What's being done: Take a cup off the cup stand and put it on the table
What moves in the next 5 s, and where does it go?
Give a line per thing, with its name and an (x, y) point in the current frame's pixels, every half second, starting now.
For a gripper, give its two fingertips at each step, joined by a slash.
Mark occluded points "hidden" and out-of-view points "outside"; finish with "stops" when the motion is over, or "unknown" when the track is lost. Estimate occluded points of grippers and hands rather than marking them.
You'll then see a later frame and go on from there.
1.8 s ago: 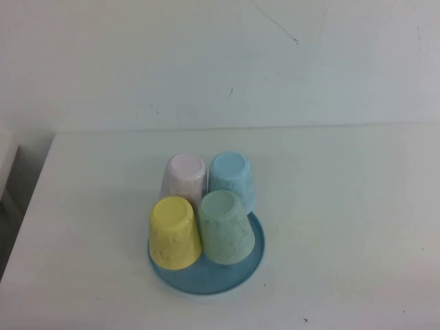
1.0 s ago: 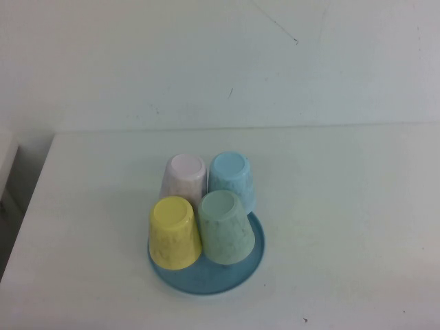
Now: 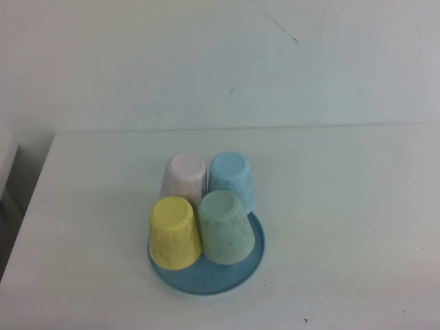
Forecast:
robot's left gripper: outside outside outside outside outside outside outside outside (86, 203)/(86, 203) (145, 207)/(151, 211) (150, 196)/(188, 225)

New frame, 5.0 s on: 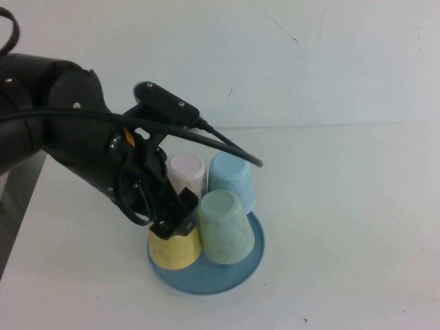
yellow cup: (175, 233) (179, 236) (180, 239) (177, 233) (174, 228) (171, 223) (265, 178) (358, 132) (434, 91) hidden hidden
robot's left gripper: (150, 196)/(188, 225) (162, 201)/(200, 228) (168, 209)/(197, 230) (162, 208)/(195, 229) (160, 209)/(191, 228) (153, 193)/(185, 213) (199, 118)/(239, 131) (372, 62)/(417, 43) outside outside outside

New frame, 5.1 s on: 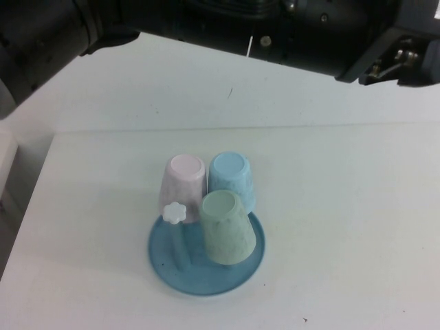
yellow cup: hidden (439, 148) (412, 175) (380, 209) (351, 239) (354, 242) stops
robot's left gripper: outside (358, 111)/(384, 113) (217, 142)/(218, 142) (113, 291)/(113, 291) (93, 312)/(93, 313) (48, 269)/(49, 270) (12, 314)/(12, 314) (26, 312)/(27, 313) (32, 316)/(32, 316) (33, 318)/(34, 318) (1, 327)/(1, 327)
robot's right gripper: outside outside outside (373, 243)/(373, 242) (354, 253)/(358, 247) (358, 217)/(367, 204) outside outside outside stops

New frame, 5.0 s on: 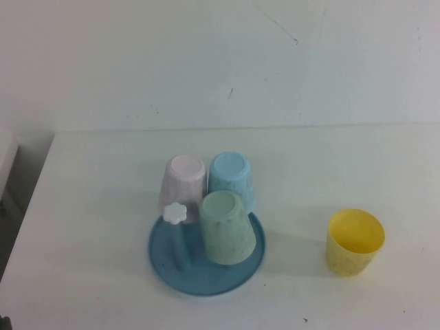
robot's left gripper: (1, 327)/(1, 327) outside outside stops

